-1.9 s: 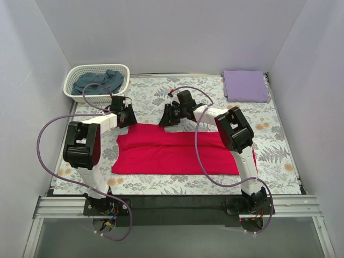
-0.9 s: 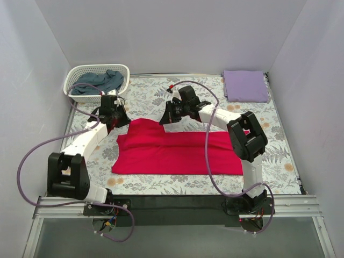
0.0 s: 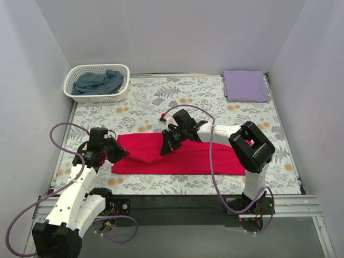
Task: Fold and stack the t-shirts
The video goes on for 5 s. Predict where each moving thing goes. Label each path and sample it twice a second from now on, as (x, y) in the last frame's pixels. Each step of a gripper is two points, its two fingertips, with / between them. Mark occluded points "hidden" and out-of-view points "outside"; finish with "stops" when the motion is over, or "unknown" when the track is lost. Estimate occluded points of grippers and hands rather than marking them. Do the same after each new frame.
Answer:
robot's left gripper: (130, 150)/(130, 150) (131, 159)/(131, 159) (132, 164)/(132, 164) (133, 166)/(133, 166) (132, 154)/(132, 154) (130, 153)/(130, 153) (130, 151)/(130, 151) (130, 148)/(130, 148) (126, 150)/(129, 143) (136, 150)/(136, 147) (135, 158)/(135, 158)
robot's right gripper: (161, 153)/(161, 153) (162, 158)/(162, 158) (164, 160)/(164, 160) (166, 161)/(166, 161) (166, 157)/(166, 157) (166, 151)/(166, 151) (167, 152)/(168, 152) (166, 148)/(167, 148) (167, 149)/(169, 148) (166, 150)/(168, 148) (167, 158)/(168, 157)

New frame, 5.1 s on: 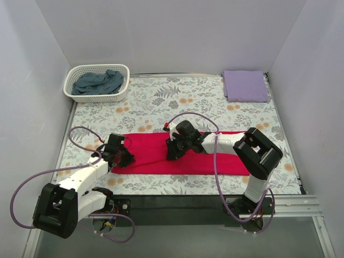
red t-shirt: (184, 154) (184, 153) (184, 153) (182, 152) (181, 151) (180, 151) (181, 154) (181, 155) (178, 151) (176, 146) (175, 143)
robot's left gripper: (134, 157)/(134, 157) (130, 150)/(132, 145) (132, 148)/(135, 141) (130, 141)/(133, 134) (133, 134)/(138, 124) (138, 148)/(143, 138) (144, 132)/(151, 124) (162, 108)/(171, 102) (165, 103)/(177, 97) (161, 97)/(170, 88) (168, 116)/(174, 111)
robot's right gripper: (167, 158)/(168, 157) (186, 143)/(190, 141) (228, 138)/(233, 138) (239, 144)/(244, 146) (221, 143)/(226, 143) (203, 159)/(208, 157) (190, 174)/(195, 171) (161, 173)/(165, 169) (166, 166)/(170, 161) (187, 167)/(194, 161) (194, 168)/(201, 163)

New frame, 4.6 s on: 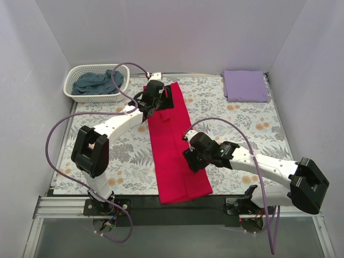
red t-shirt: (175, 146) (176, 143) (176, 139) (175, 133) (175, 133) (175, 133) (175, 133) (175, 133) (175, 137) (170, 120) (170, 116)
robot's left gripper: (165, 106)/(173, 98) (169, 117)/(173, 113) (171, 111)/(175, 108) (158, 119)/(170, 108) (154, 172)/(166, 162) (155, 182)/(163, 174) (157, 183)/(163, 177) (161, 183)/(163, 181) (162, 186)/(162, 186) (154, 147)/(154, 147) (154, 127)/(155, 126)
robot's right gripper: (190, 167)/(197, 161) (194, 168)/(202, 163) (197, 164)/(205, 160) (197, 156)/(209, 152) (202, 168)/(209, 166) (203, 178)/(208, 176) (204, 178)/(205, 178) (204, 179)/(204, 179) (205, 181)/(205, 181) (193, 140)/(193, 140) (193, 125)/(193, 125)

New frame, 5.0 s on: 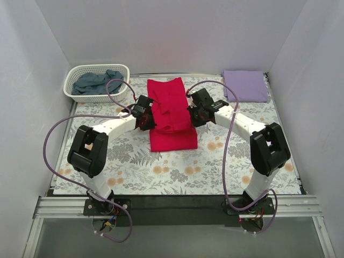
robot's left gripper: (154, 127)/(155, 126) (154, 124)/(154, 124) (154, 122)/(154, 122) (154, 120)/(154, 119) (151, 124)/(156, 119) (163, 131)/(165, 129) (166, 143)/(166, 142) (166, 143)/(166, 143) (165, 146)/(165, 145) (162, 137)/(163, 136) (155, 148)/(155, 148)
robot's right gripper: (193, 125)/(193, 125) (192, 122)/(192, 122) (191, 120)/(191, 120) (192, 120)/(192, 120) (190, 122)/(194, 121) (181, 121)/(184, 120) (175, 131)/(177, 130) (173, 123)/(174, 123) (177, 106)/(182, 104) (183, 124)/(188, 123) (188, 143)/(192, 142)

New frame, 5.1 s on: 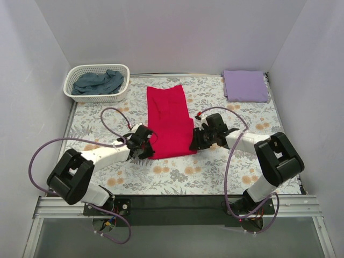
red t-shirt: (170, 123) (170, 128) (170, 128) (170, 128) (171, 132) (171, 135) stops
robot's left gripper: (153, 153)/(153, 153) (154, 153)/(155, 151) (156, 158)/(156, 157) (155, 159)/(156, 158) (157, 163)/(157, 162) (154, 159)/(155, 157) (154, 137)/(155, 136) (150, 142)/(152, 140) (148, 165)/(155, 155) (149, 176)/(156, 169) (151, 176)/(157, 170)
robot's right gripper: (190, 148)/(194, 147) (184, 151)/(187, 150) (173, 158)/(175, 157) (184, 157)/(186, 156) (189, 160)/(191, 159) (192, 150)/(195, 150) (187, 130)/(190, 130) (191, 139)/(194, 138) (195, 151)/(204, 149) (196, 166)/(203, 164) (195, 166)/(200, 165)

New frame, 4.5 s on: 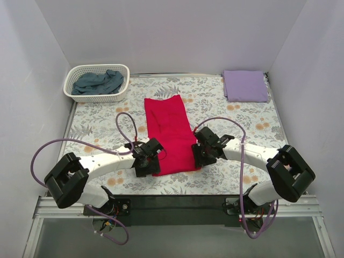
red t-shirt: (171, 137) (171, 137) (171, 137) (172, 141) (176, 161) (175, 150) (173, 140) (171, 134) (171, 133) stops
robot's left gripper: (150, 176)/(156, 169) (151, 176)/(158, 170) (155, 175)/(158, 172) (159, 174)/(159, 174) (162, 201)/(162, 201) (156, 157)/(156, 157) (150, 136)/(150, 136) (148, 127)/(148, 127) (148, 125)/(148, 125) (143, 128)/(149, 119) (148, 127)/(151, 122)
robot's right gripper: (196, 166)/(203, 164) (195, 166)/(199, 165) (195, 166)/(197, 165) (196, 167)/(196, 167) (207, 188)/(207, 188) (198, 143)/(198, 143) (192, 121)/(192, 121) (187, 111)/(187, 111) (186, 114)/(186, 114) (186, 116)/(191, 114) (188, 119)/(193, 117)

